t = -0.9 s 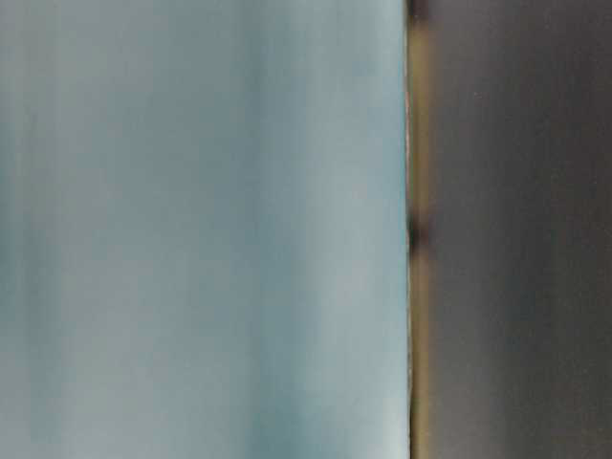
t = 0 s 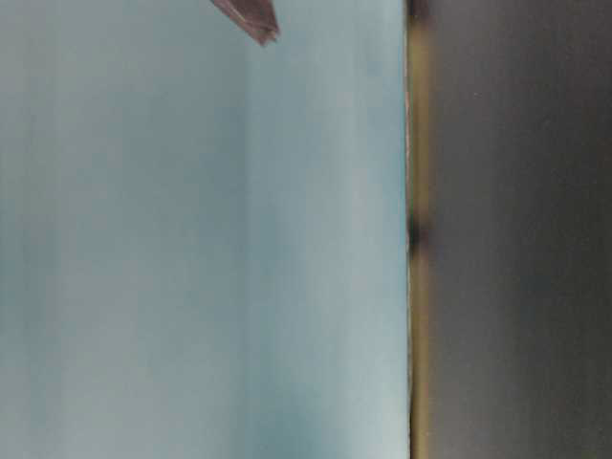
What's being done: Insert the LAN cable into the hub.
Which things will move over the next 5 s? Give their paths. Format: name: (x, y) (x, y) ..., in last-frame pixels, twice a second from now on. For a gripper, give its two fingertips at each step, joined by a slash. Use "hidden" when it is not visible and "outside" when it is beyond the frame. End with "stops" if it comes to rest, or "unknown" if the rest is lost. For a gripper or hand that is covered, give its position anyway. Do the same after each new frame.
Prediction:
blue LAN cable: hidden hidden hidden hidden hidden hidden hidden hidden hidden (571, 168) (552, 154)
grey USB hub: hidden hidden hidden hidden hidden hidden hidden hidden (450, 408) (488, 384) (507, 373)
left gripper: outside outside (566, 419)/(604, 447) (581, 414)/(607, 442) (596, 410)/(609, 436) (594, 409)/(600, 434) (531, 419)/(549, 439) (467, 430)/(498, 445) (427, 431)/(467, 443) (469, 388)/(510, 403) (489, 366)/(531, 382)
right gripper: (265, 43)/(276, 35) (324, 71)/(331, 45) (330, 68)/(334, 42) (345, 58)/(352, 29) (360, 48)/(370, 16) (389, 49)/(401, 17) (469, 90)/(477, 65) (550, 131)/(553, 114) (608, 167)/(610, 156) (572, 200)/(583, 193) (544, 221)/(558, 217)

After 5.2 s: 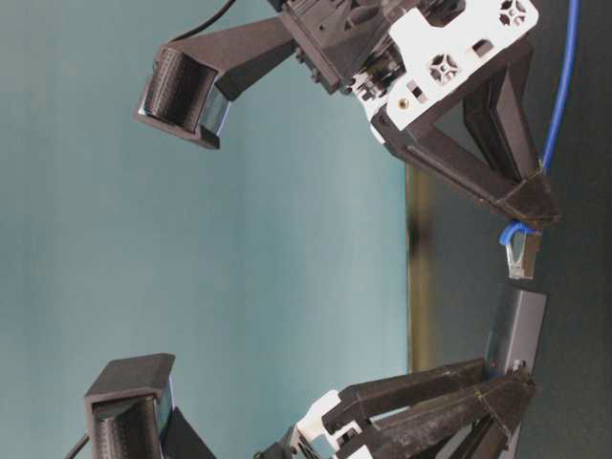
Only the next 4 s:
blue LAN cable: (549, 155) (544, 156) (549, 155) (575, 151) (586, 153) (592, 159) (587, 153) (576, 150) (588, 169)
grey USB hub: (509, 373) (505, 368) (523, 366) (535, 361) (542, 358) (541, 353) (545, 353) (554, 358) (571, 371)
left gripper: (490, 365)/(533, 381) (487, 356)/(530, 369) (503, 348)/(551, 363) (522, 337)/(563, 353) (531, 330)/(571, 345) (532, 320)/(573, 334) (532, 315)/(575, 330) (541, 321)/(583, 336) (555, 352)/(599, 370)
right gripper: (539, 224)/(553, 221) (536, 228)/(549, 226) (539, 225)/(553, 223) (562, 218)/(577, 214) (574, 216)/(590, 212) (581, 213)/(597, 210) (575, 219)/(590, 216) (570, 225)/(585, 223) (550, 186)/(598, 185)

